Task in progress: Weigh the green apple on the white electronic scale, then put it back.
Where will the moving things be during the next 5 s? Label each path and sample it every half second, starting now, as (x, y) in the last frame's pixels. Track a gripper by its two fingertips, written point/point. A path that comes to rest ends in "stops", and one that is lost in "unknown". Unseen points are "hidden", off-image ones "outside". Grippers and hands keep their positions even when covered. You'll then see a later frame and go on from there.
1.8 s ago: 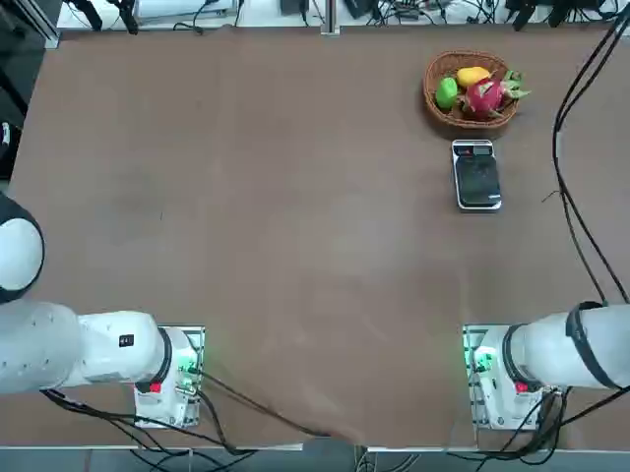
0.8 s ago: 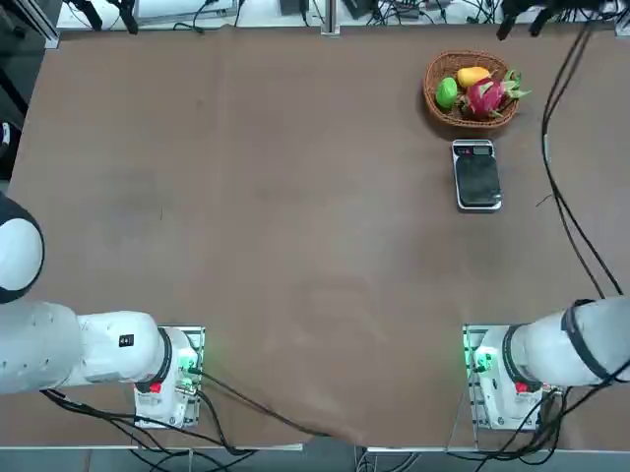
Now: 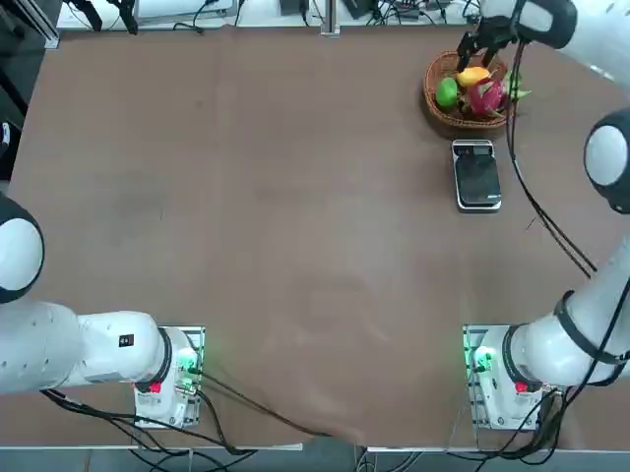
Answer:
green apple: (447, 92) (447, 92) (447, 92) (447, 92) (447, 93) (448, 92) (457, 98) (473, 112) (481, 132) (481, 158) (484, 167)
right gripper: (460, 71)/(484, 67) (447, 84)/(470, 79) (441, 88)/(462, 83) (438, 92)/(458, 87) (437, 97)/(457, 89) (438, 96)/(458, 88) (447, 100)/(467, 92) (462, 113)/(482, 106) (471, 132)/(491, 126) (472, 157)/(491, 152) (474, 167)/(493, 161)

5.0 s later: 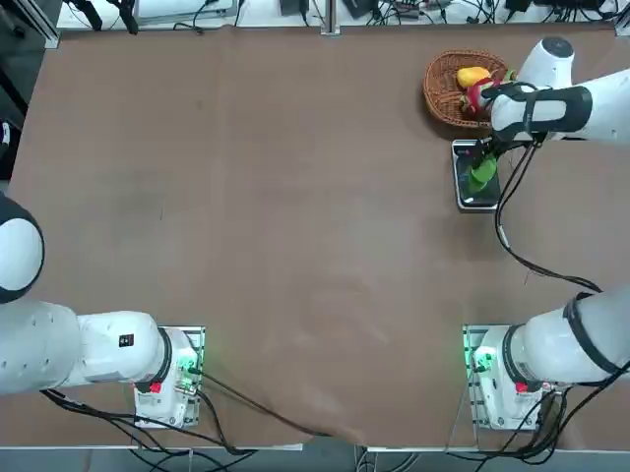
right gripper: (474, 167)/(493, 161) (475, 167)/(495, 161) (481, 144)/(503, 140) (496, 109)/(521, 105) (520, 67)/(551, 61) (536, 48)/(571, 41) (537, 51)/(572, 44) (517, 81)/(549, 76) (492, 127)/(519, 123) (483, 147)/(507, 144) (477, 163)/(500, 159)

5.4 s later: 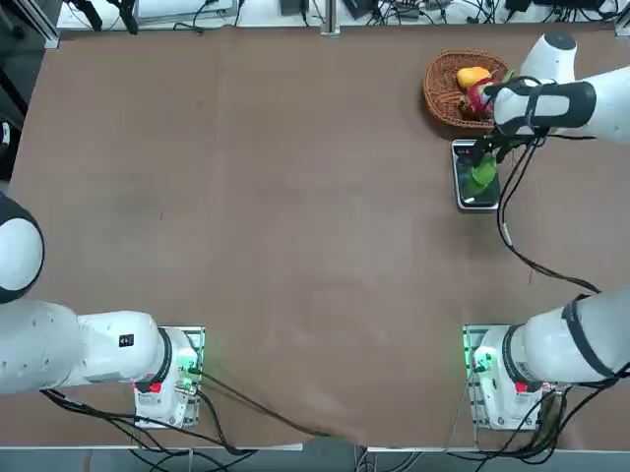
green apple: (484, 167) (484, 169) (486, 159) (489, 127) (473, 94) (455, 86) (449, 88) stops
right gripper: (474, 166)/(498, 162) (475, 169)/(496, 164) (476, 160)/(497, 153) (478, 129)/(499, 121) (462, 95)/(484, 87) (445, 88)/(466, 79) (440, 91)/(460, 82) (439, 87)/(460, 80) (438, 81)/(460, 76) (455, 43)/(479, 37) (471, 23)/(499, 16)

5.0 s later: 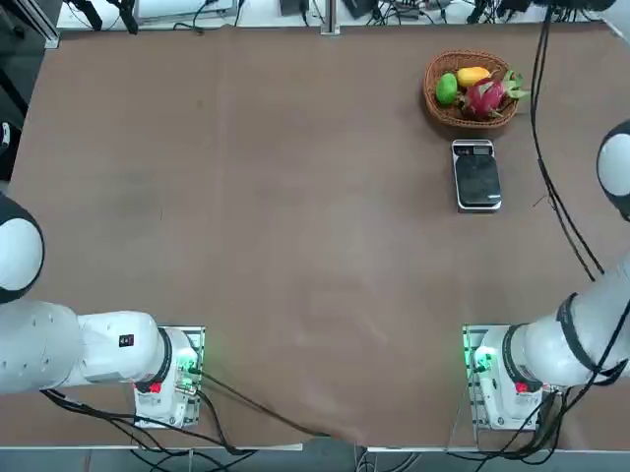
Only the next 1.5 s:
right gripper: (471, 23)/(499, 16) (495, 14)/(525, 8) outside outside

